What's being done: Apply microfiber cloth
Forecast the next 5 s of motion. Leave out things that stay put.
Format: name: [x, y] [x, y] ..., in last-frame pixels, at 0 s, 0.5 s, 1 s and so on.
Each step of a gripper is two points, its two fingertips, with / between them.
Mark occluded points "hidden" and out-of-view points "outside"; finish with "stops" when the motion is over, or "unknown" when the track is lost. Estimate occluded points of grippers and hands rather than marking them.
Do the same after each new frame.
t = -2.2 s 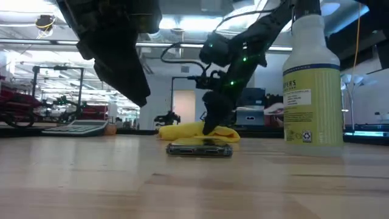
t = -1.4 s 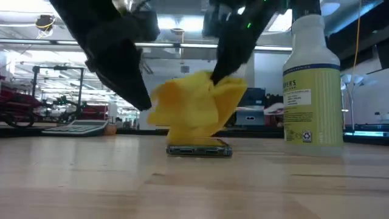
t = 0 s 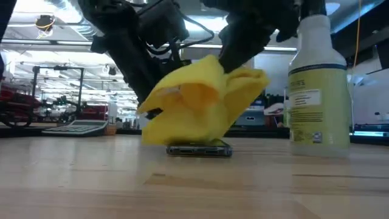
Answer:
yellow microfiber cloth: [201, 103] [203, 106] [239, 89] [293, 112] [194, 108] [184, 128] [206, 134] [217, 127] [208, 113] [199, 100] [198, 103]
spray cleaner bottle: [318, 78] [311, 78] [324, 78] [355, 78] [373, 80] stops
left gripper: [181, 134]/[187, 133] [182, 139]/[190, 138] [182, 140]/[191, 139] [182, 140]/[191, 139] [182, 140]/[191, 139] [183, 140]/[192, 139] stops
right gripper: [222, 74]/[227, 72] [224, 80]/[230, 78] [251, 56]/[257, 55] [305, 89]/[310, 88] [219, 80]/[225, 78] [210, 125]/[216, 124] [236, 128]/[244, 127] [251, 118]/[259, 117] [243, 102]/[250, 102] [234, 85]/[242, 87] [227, 102]/[233, 103]

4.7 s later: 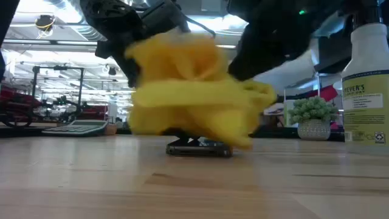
yellow microfiber cloth: [196, 94] [199, 109] [194, 108] [171, 118] [169, 129] [207, 131] [208, 127] [212, 133] [234, 134] [248, 132] [248, 129]
black smartphone: [199, 148] [199, 148] [199, 148] [199, 148] hidden hidden [199, 148] [199, 148] [199, 149] [206, 150] [217, 151]
spray cleaner bottle: [373, 80] [373, 80] [373, 80] [373, 80] [373, 80] [373, 80] [373, 80] [373, 80] [375, 80] [380, 80] [387, 80]
left gripper: [185, 141]/[195, 139] [185, 141]/[195, 139] [185, 141]/[195, 139] [185, 141]/[195, 139] [185, 141]/[195, 139] [185, 141]/[195, 139] [185, 141]/[195, 139] [181, 139]/[191, 137] [160, 131]/[169, 129] [156, 136]/[165, 134] [166, 151]/[177, 149]
right gripper: [231, 79]/[238, 81] [224, 117]/[230, 117] [231, 99]/[239, 99] [214, 118]/[221, 118] [217, 131]/[225, 131] [240, 122]/[247, 121] [234, 129]/[240, 129] [238, 132]/[245, 131] [257, 133]/[264, 132] [267, 133]/[274, 133] [263, 132]/[270, 132]

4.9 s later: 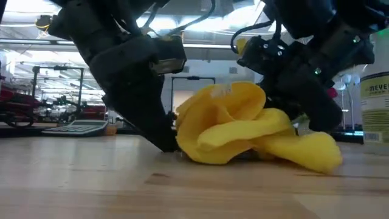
yellow microfiber cloth: [249, 128] [241, 132] [231, 132] [213, 123] [233, 124] [212, 116] [241, 124] [223, 109] [233, 114] [237, 122] [232, 126]
black smartphone: [217, 151] hidden hidden [194, 150] [199, 150] [201, 150] [208, 149] stops
left gripper: [166, 151]/[177, 150] [166, 148]/[177, 146] [166, 145]/[175, 144] [162, 145]/[172, 144] [166, 146]/[176, 144] [168, 146]/[179, 144] [174, 146]/[185, 144] stops
right gripper: [263, 133]/[270, 133] [259, 131]/[268, 131] [252, 130]/[261, 130] [236, 131]/[244, 131] [256, 131]/[262, 130] [234, 97]/[240, 96] [272, 129]/[277, 127] [236, 91]/[242, 90] [243, 90]/[249, 90] [250, 105]/[256, 105] [250, 133]/[256, 132]

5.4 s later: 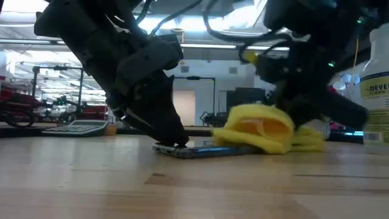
yellow microfiber cloth: [266, 131] [236, 124] [218, 123] [246, 124] [254, 118] [265, 121] [276, 124] [284, 127] [281, 131] [264, 126] [262, 114]
black smartphone: [211, 149] [211, 149] [212, 149] [214, 148] [214, 148] [214, 148] [214, 148] [214, 148] [214, 148] [227, 151] [234, 151]
left gripper: [173, 146]/[184, 145] [173, 146]/[184, 145] [173, 146]/[184, 145] [174, 145]/[185, 144] [174, 145]/[185, 144] [174, 145]/[185, 145] [173, 145]/[184, 145] [170, 145]/[181, 145] [159, 144]/[166, 143] [176, 145]/[188, 141] [183, 125]/[194, 116]
right gripper: [290, 131]/[296, 130] [249, 123]/[255, 123] [230, 133]/[237, 132] [265, 125]/[271, 124] [265, 95]/[271, 96] [276, 101]/[282, 101] [286, 107]/[292, 107] [295, 116]/[301, 116] [298, 138]/[304, 137] [283, 129]/[289, 127] [275, 86]/[281, 85]

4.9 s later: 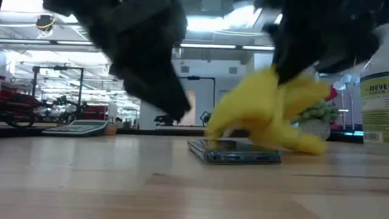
yellow microfiber cloth: [266, 113] [247, 118] [239, 113] [239, 115] [275, 140] [240, 139] [253, 141] [325, 137] [247, 82] [274, 130] [274, 130]
black smartphone: [234, 151] [234, 151] [235, 151] [236, 151] hidden [242, 152] hidden [261, 150] [261, 150] [235, 149] [238, 149]
left gripper: [179, 121]/[189, 110] [202, 139]/[211, 138] [204, 140]/[214, 139] [206, 141]/[216, 139] [208, 141]/[219, 139] [208, 141]/[219, 139] [210, 141]/[222, 139] [212, 142]/[224, 140] [212, 142]/[224, 140] [193, 133]/[202, 130] [194, 141]/[203, 139]
right gripper: [276, 84]/[282, 84] [270, 92]/[278, 91] [267, 86]/[276, 86] [269, 88]/[278, 88] [288, 125]/[298, 125] [250, 130]/[259, 130] [268, 131]/[277, 131] [334, 130]/[343, 130] [258, 61]/[263, 59] [280, 88]/[283, 85] [274, 115]/[273, 108]

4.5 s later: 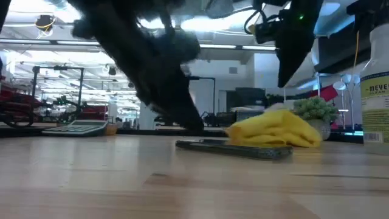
black smartphone: [235, 149] [238, 149] [242, 149] [247, 148] [253, 148] [252, 138] [248, 126] [240, 116] [217, 102] [205, 71] [204, 32]
left gripper: [193, 133]/[202, 130] [194, 141]/[203, 139] [196, 150]/[204, 148] [206, 151]/[212, 148] [216, 153]/[221, 148] [219, 154]/[223, 148] [218, 152]/[222, 147] [195, 138]/[201, 132] [159, 92]/[169, 80] [142, 69]/[150, 54] [147, 48]/[149, 26]
right gripper: [280, 88]/[283, 85] [274, 115]/[273, 108] [267, 142]/[263, 130] [265, 145]/[258, 132] [263, 148]/[253, 134] [249, 136]/[246, 129] [231, 120]/[238, 119] [220, 114]/[230, 109] [210, 101]/[220, 95] [206, 74]/[214, 66] [199, 44]/[207, 31]

